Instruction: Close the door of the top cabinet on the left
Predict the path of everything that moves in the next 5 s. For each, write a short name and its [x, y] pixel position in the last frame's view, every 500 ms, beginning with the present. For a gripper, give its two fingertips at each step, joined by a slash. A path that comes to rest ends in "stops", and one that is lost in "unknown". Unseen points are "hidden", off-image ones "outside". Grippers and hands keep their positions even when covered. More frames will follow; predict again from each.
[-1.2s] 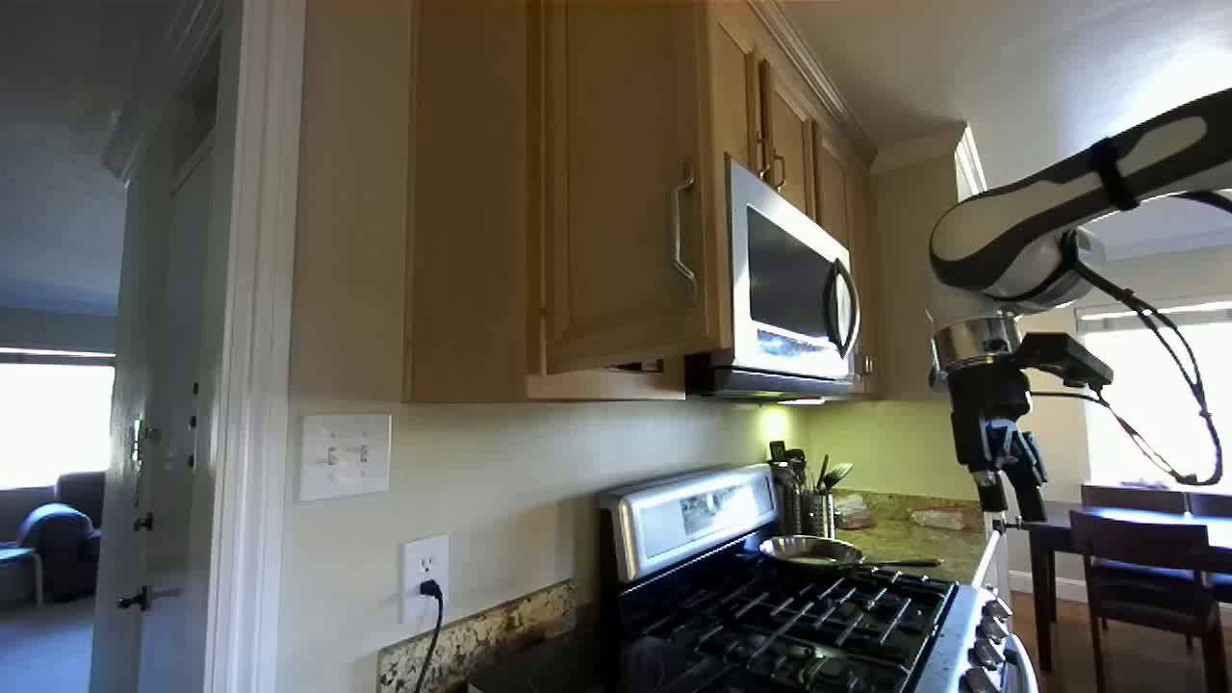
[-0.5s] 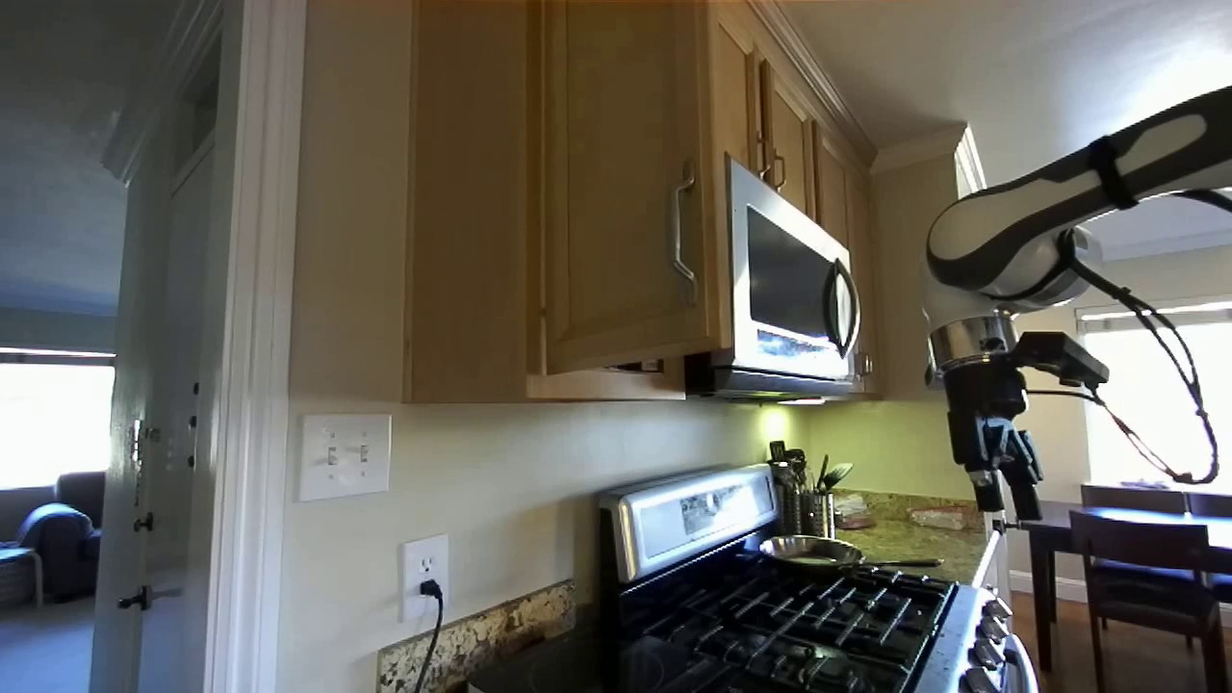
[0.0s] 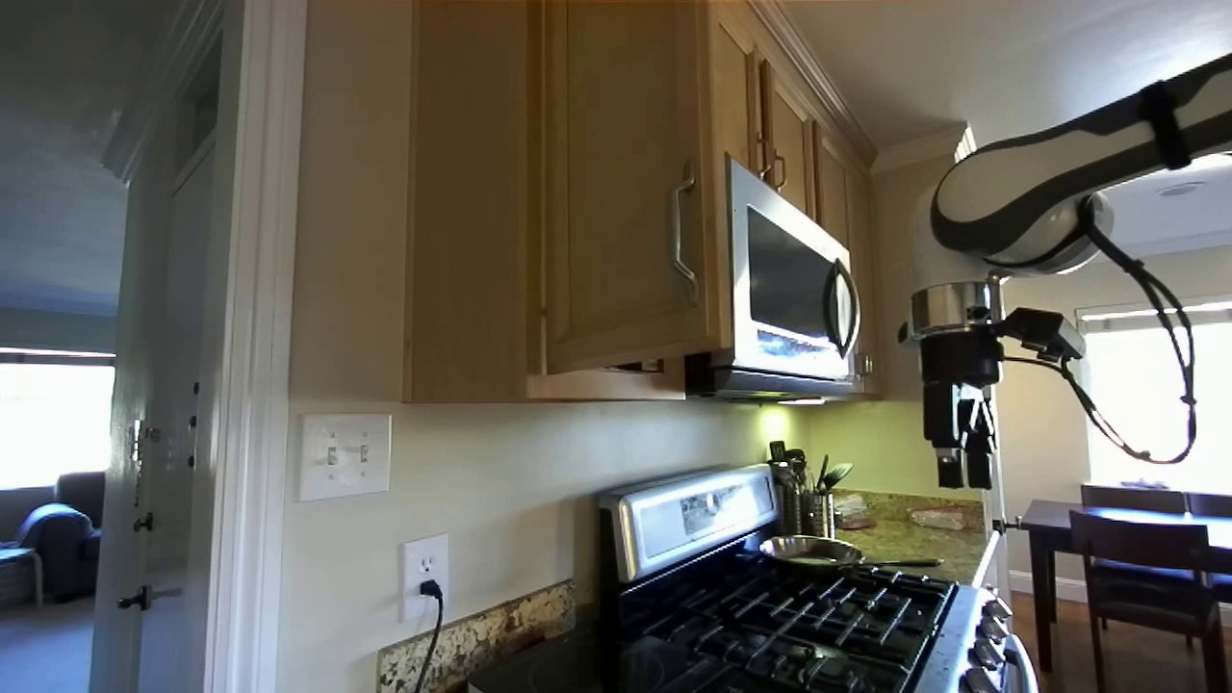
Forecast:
wooden cabinet door: [631, 169] [631, 169] [631, 169] [631, 169] [631, 169] [631, 169] [631, 169] [631, 169] [633, 169] [650, 172] [670, 175]
gripper: [980, 488]/[953, 488] [947, 445]/[929, 447] [932, 424]/[922, 424] [931, 426]/[921, 427] [877, 389]/[870, 389] [806, 345]/[800, 330] [762, 321]/[754, 299] [728, 313]/[714, 293] [711, 310]/[693, 299] [726, 316]/[709, 313] [792, 321]/[772, 330]

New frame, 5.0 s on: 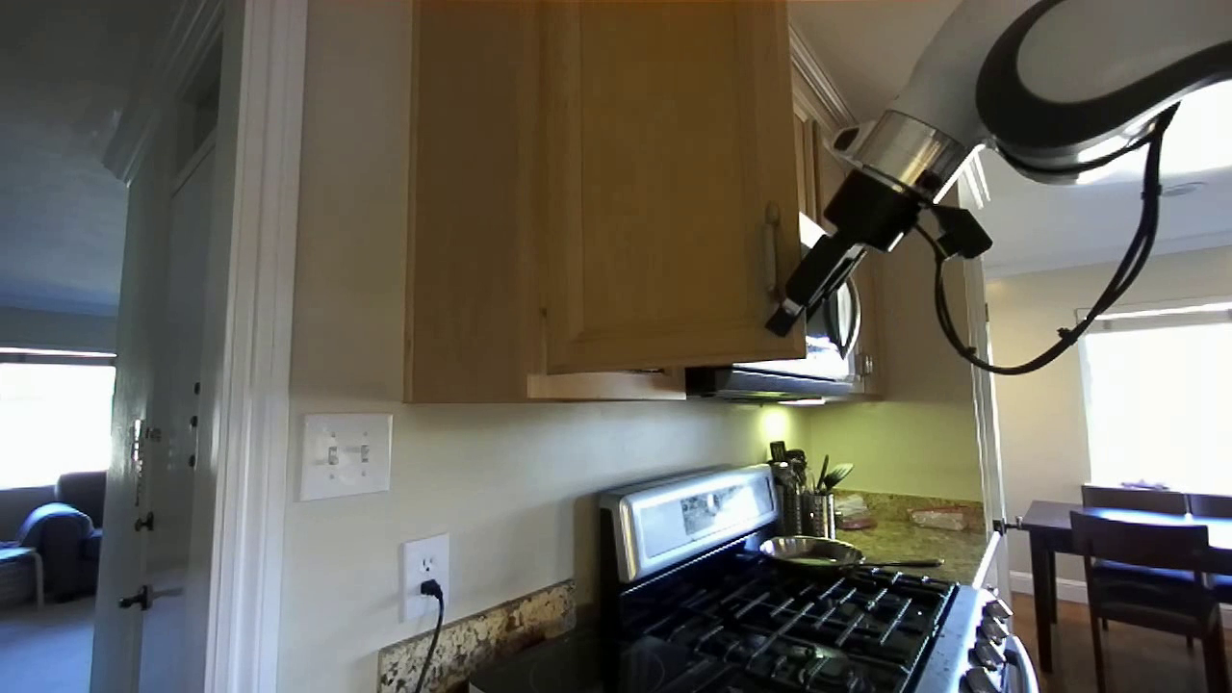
wooden cabinet door: [670, 175] [672, 177] [672, 177] [672, 177] [671, 177] [670, 177] [663, 179] [649, 180] [636, 181] [629, 182] [624, 183]
gripper: [792, 321]/[772, 330] [852, 333]/[828, 351] [904, 374]/[902, 395] [866, 356]/[868, 367] [774, 308]/[774, 308] [739, 297]/[737, 298] [730, 299]/[729, 300] [702, 324]/[701, 325] [671, 322]/[670, 322] [668, 326]/[664, 326] [737, 371]/[718, 369]

